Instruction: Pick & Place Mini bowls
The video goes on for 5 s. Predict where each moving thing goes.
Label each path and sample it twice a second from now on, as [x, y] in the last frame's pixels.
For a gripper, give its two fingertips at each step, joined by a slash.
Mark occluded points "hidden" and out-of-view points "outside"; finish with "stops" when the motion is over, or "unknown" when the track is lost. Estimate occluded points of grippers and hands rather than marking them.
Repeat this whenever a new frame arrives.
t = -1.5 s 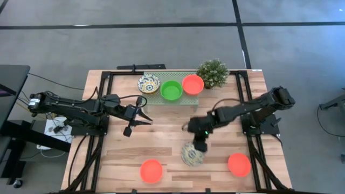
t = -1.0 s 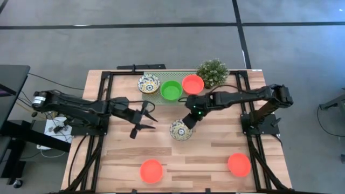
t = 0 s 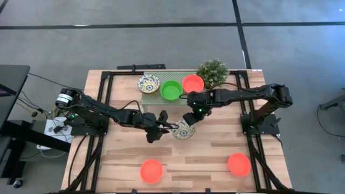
patterned ceramic bowl: [183, 129] [179, 127] [176, 125] [170, 128] [156, 123] [151, 99] [150, 91] [149, 84] [148, 82] stops
robot's left gripper: [172, 128]/[169, 132] [173, 129]/[170, 132] [171, 131]/[171, 131] [168, 134]/[167, 134] [149, 134]/[149, 134] [150, 108]/[150, 108] [143, 92]/[143, 93] [146, 91]/[146, 92] [145, 93]/[145, 93] [146, 93]/[146, 94] [146, 90]/[146, 91]
robot's right gripper: [189, 123]/[190, 123] [186, 120]/[186, 120] [181, 118]/[182, 118] [178, 121]/[180, 119] [179, 129]/[181, 126] stops

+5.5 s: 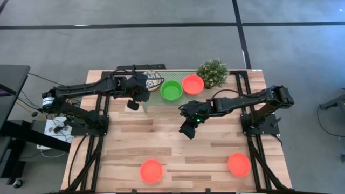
robot's left gripper: [148, 90]/[146, 94] [149, 90]/[146, 95] [148, 88]/[146, 94] [145, 98]/[144, 105] [146, 103]/[146, 108] [147, 103]/[146, 107] [148, 115]/[148, 119] [156, 121]/[154, 125] stops
robot's right gripper: [179, 132]/[181, 129] [179, 132]/[181, 129] [179, 132]/[181, 129] [180, 135]/[181, 132] [196, 141]/[197, 138] [215, 155]/[217, 152] [221, 160]/[224, 158] [227, 166]/[231, 165] [227, 168]/[231, 167] [226, 166]/[231, 165] [227, 164]/[231, 163]

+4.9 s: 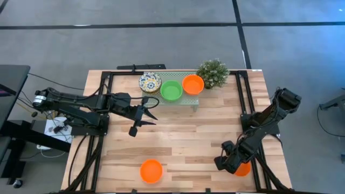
orange plastic bowl: [239, 165] [225, 160] [210, 155] [195, 143] [187, 118] [187, 88] [190, 82] [193, 81] [194, 83] stops
robot's left gripper: [157, 120]/[156, 124] [157, 120]/[156, 124] [158, 120]/[156, 124] [157, 120]/[156, 124] [154, 124]/[154, 128] [153, 130]/[152, 134] stops
robot's right gripper: [226, 166]/[230, 164] [225, 168]/[226, 168] [211, 166]/[211, 166] [197, 154]/[197, 154] [192, 130]/[192, 130] [191, 99]/[191, 99] [199, 87]/[199, 86] [198, 90]/[198, 90] [198, 91]/[198, 89] [196, 92]/[196, 87] [194, 102]/[194, 97]

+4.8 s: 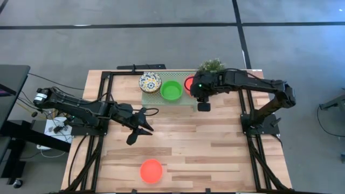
orange plastic bowl: [151, 171] [151, 171] [151, 171] [151, 171] [151, 171] [152, 168] [153, 162] [156, 151] [161, 137] [162, 131] [163, 130]
robot's left gripper: [153, 131]/[152, 135] [151, 139]/[150, 142] [153, 150]/[152, 153] [150, 158]/[150, 161] [149, 160]/[149, 164] [147, 158]/[148, 162] [148, 158]/[147, 161] [157, 140]/[157, 140] [159, 128]/[160, 129] [160, 124]/[160, 124] [161, 124]/[161, 124]
robot's right gripper: [195, 96]/[195, 92] [190, 109]/[190, 104] [186, 116]/[186, 111] [185, 116]/[184, 111] [185, 116]/[183, 111] [184, 120]/[183, 115] [180, 128]/[178, 123] [177, 140]/[173, 136] [174, 141]/[169, 136] [175, 141]/[171, 136] [172, 138]/[168, 133]

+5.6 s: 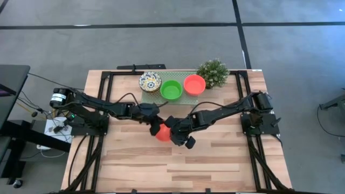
orange plastic bowl: [165, 131] [171, 130] [182, 123] [191, 97] [195, 82] stops
robot's left gripper: [164, 122]/[164, 123] [167, 120]/[168, 122] [166, 125]/[166, 128] [155, 119]/[155, 119] [154, 115]/[154, 115] [154, 115]/[154, 115] [154, 115]/[154, 115] [153, 115]/[154, 116] [153, 115]/[153, 116] [141, 110]/[141, 111] [133, 106]/[133, 106]
robot's right gripper: [172, 137]/[170, 135] [176, 139]/[176, 139] [184, 139]/[184, 139] [192, 108]/[192, 108] [195, 90]/[195, 90] [193, 91]/[193, 91] [193, 92]/[193, 90] [193, 91]/[193, 88] [192, 90]/[192, 86] [202, 100]/[202, 98] [205, 106]/[205, 105]

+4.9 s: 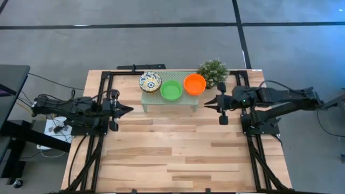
robot's left gripper: [134, 109]/[134, 109] [128, 100]/[128, 100] [130, 101]/[130, 102] stops
robot's right gripper: [204, 106]/[204, 104] [213, 102]/[213, 101] [220, 101]/[220, 100] [219, 101]/[219, 100] [216, 102]/[217, 101] stops

